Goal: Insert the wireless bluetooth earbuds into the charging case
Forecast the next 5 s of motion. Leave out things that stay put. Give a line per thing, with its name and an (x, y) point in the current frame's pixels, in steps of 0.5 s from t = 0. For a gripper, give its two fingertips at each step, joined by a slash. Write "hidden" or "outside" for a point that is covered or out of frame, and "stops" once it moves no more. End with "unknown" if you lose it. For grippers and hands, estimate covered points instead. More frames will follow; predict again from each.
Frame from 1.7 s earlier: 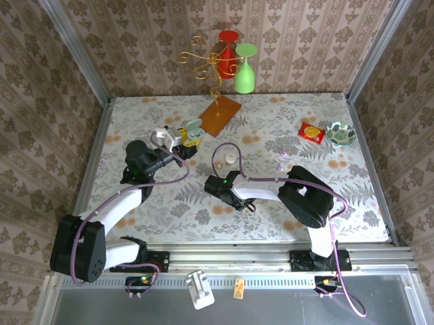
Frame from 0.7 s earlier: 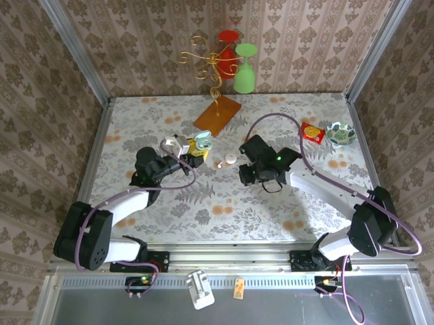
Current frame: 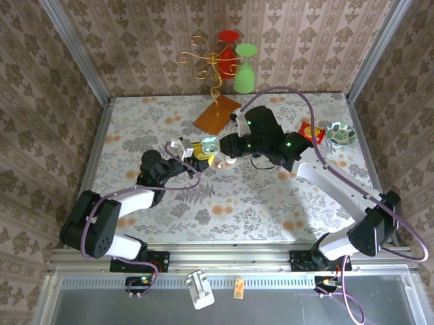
mint green charging case: (210, 145) (210, 145) (210, 145) (210, 145) (210, 145) (210, 145) (209, 146) (210, 144) (216, 142) (228, 139) (239, 137)
robot's left gripper: (209, 147)/(213, 154) (211, 149)/(214, 155) (211, 148)/(214, 155) (210, 148)/(214, 154) (210, 147)/(214, 154) (210, 148)/(213, 155) (209, 147)/(212, 154) (211, 146)/(215, 153) (210, 140)/(214, 147) (203, 134)/(216, 153) (199, 146)/(215, 166)
robot's right gripper: (220, 144)/(224, 144) (216, 143)/(219, 142) (215, 141)/(218, 141) (215, 143)/(218, 143) (213, 144)/(220, 143) (215, 138)/(226, 137) (210, 134)/(222, 133) (217, 135)/(228, 139) (212, 137)/(214, 142) (216, 135)/(217, 139) (240, 131)/(244, 134)

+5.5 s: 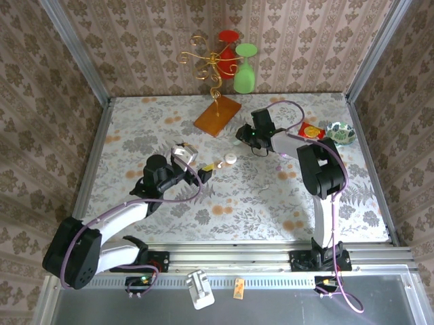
mint green charging case: (240, 140) (250, 137) hidden hidden hidden hidden hidden hidden hidden hidden (252, 137)
white round charging case: (231, 158) (231, 158) (231, 158) (231, 158) (231, 158) hidden (231, 160) hidden hidden hidden (219, 160)
robot's left gripper: (194, 148)/(212, 164) (193, 146)/(212, 162) (187, 144)/(207, 158) (187, 146)/(206, 160) (186, 146)/(205, 160) (185, 146)/(204, 159) (184, 145)/(200, 152) (206, 167)/(214, 168) (216, 171)/(220, 172) (217, 171)/(219, 172) (213, 160)/(215, 161)
robot's right gripper: (239, 134)/(244, 137) (250, 131)/(262, 137) (233, 146)/(249, 145) (226, 154)/(238, 152) (225, 159)/(238, 156) (228, 161)/(237, 159) (230, 165)/(236, 157) (222, 177)/(223, 166) (220, 181)/(221, 169) (220, 182)/(221, 168) (219, 171)/(226, 150)

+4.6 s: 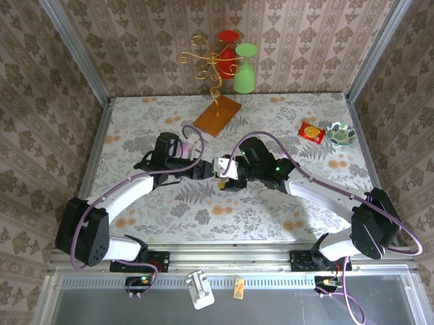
white round charging case: hidden (219, 160) (216, 139) (214, 133) (215, 136) (213, 142) (212, 153) (212, 163) stops
robot's left gripper: (218, 171)/(219, 171) (213, 157)/(214, 158) (210, 138)/(211, 139) (208, 133)/(209, 135) (211, 135)/(212, 137) (203, 135)/(207, 141) (215, 160)/(217, 171) (219, 166)/(219, 171) (219, 166)/(219, 171) (219, 169)/(219, 174) (218, 164)/(219, 169)
robot's right gripper: (219, 183)/(220, 166) (220, 164)/(229, 145) (223, 142)/(227, 136) (222, 136)/(223, 133) (219, 136)/(220, 134) (216, 139)/(217, 138) (213, 158)/(213, 154) (214, 166)/(215, 162) (216, 164)/(218, 154) (217, 159)/(222, 145) (223, 157)/(231, 139)

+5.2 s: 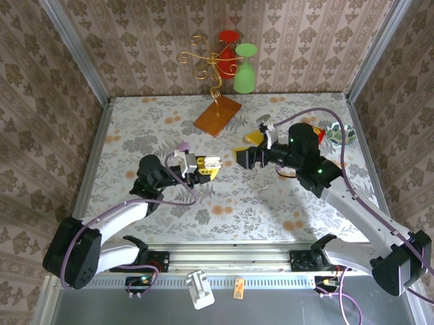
white round charging case: (212, 163) (212, 162) (212, 162) (212, 163) (212, 163) (213, 164) (199, 158) stops
white earbud: (264, 188) (264, 188) (264, 188) (264, 188) (264, 188) (260, 190) hidden hidden hidden (251, 195) (251, 195)
robot's left gripper: (216, 164)/(217, 169) (215, 161)/(216, 166) (215, 163)/(217, 168) (215, 164)/(216, 169) (215, 164)/(216, 169) (216, 165)/(218, 170) (203, 159)/(205, 163) stops
robot's right gripper: (233, 150)/(247, 137) (259, 170)/(276, 171) (265, 183)/(273, 183) (265, 185)/(271, 185) (266, 185)/(270, 186) (255, 184)/(258, 182) (249, 196)/(252, 193) (248, 199)/(256, 192) (255, 197)/(263, 190) (247, 190)/(256, 184) (245, 196)/(252, 189)

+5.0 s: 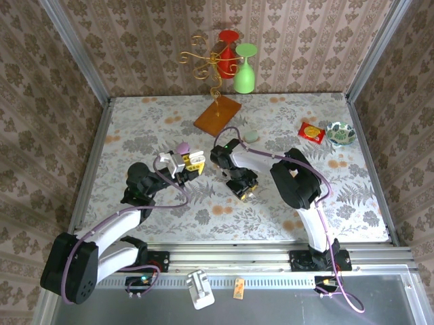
white round charging case: (197, 157) (197, 157) (197, 157) (197, 157) (198, 158) (203, 160) (207, 159) (204, 157) (200, 156) stops
robot's left gripper: (201, 158)/(203, 162) (200, 158)/(203, 162) (200, 158)/(203, 162) (201, 158)/(203, 162) (201, 158)/(203, 163) (207, 161)/(209, 165) (211, 160)/(213, 164) (205, 156)/(208, 160) stops
robot's right gripper: (245, 196)/(252, 189) (247, 196)/(253, 190) (248, 196)/(253, 191) (250, 195)/(254, 192) (250, 185)/(254, 182) (242, 169)/(248, 165) (235, 162)/(241, 159) (239, 151)/(250, 148) (233, 137)/(243, 134) (237, 137)/(246, 134) (239, 138)/(244, 136)

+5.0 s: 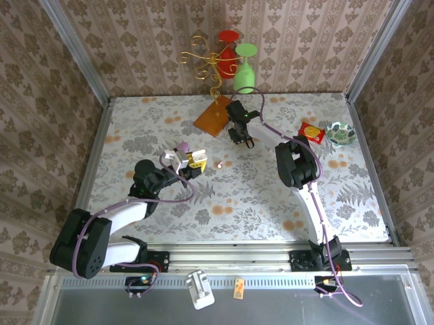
white round charging case: (199, 156) (199, 155) (199, 155) (198, 155) (196, 157) (197, 157) (198, 158) (197, 158) (197, 158) (200, 160) (210, 159)
white earbud: hidden hidden hidden (252, 161) (261, 178) (263, 183) (265, 183) (265, 183) (265, 183) hidden hidden
robot's left gripper: (203, 157)/(205, 161) (202, 156)/(205, 160) (202, 156)/(205, 160) (201, 156)/(204, 160) (199, 157)/(202, 162) (200, 158)/(203, 162) (201, 159)/(204, 163) (201, 160)/(203, 164) (200, 159)/(203, 164) (201, 160)/(204, 164) (215, 161)/(217, 165)
robot's right gripper: (239, 138)/(244, 136) (239, 138)/(244, 136) (241, 139)/(245, 138) (249, 152)/(253, 151) (261, 180)/(266, 179) (259, 184)/(272, 180) (259, 184)/(268, 178) (263, 182)/(268, 178) (263, 182)/(266, 179) (260, 176)/(263, 173) (243, 159)/(247, 158)

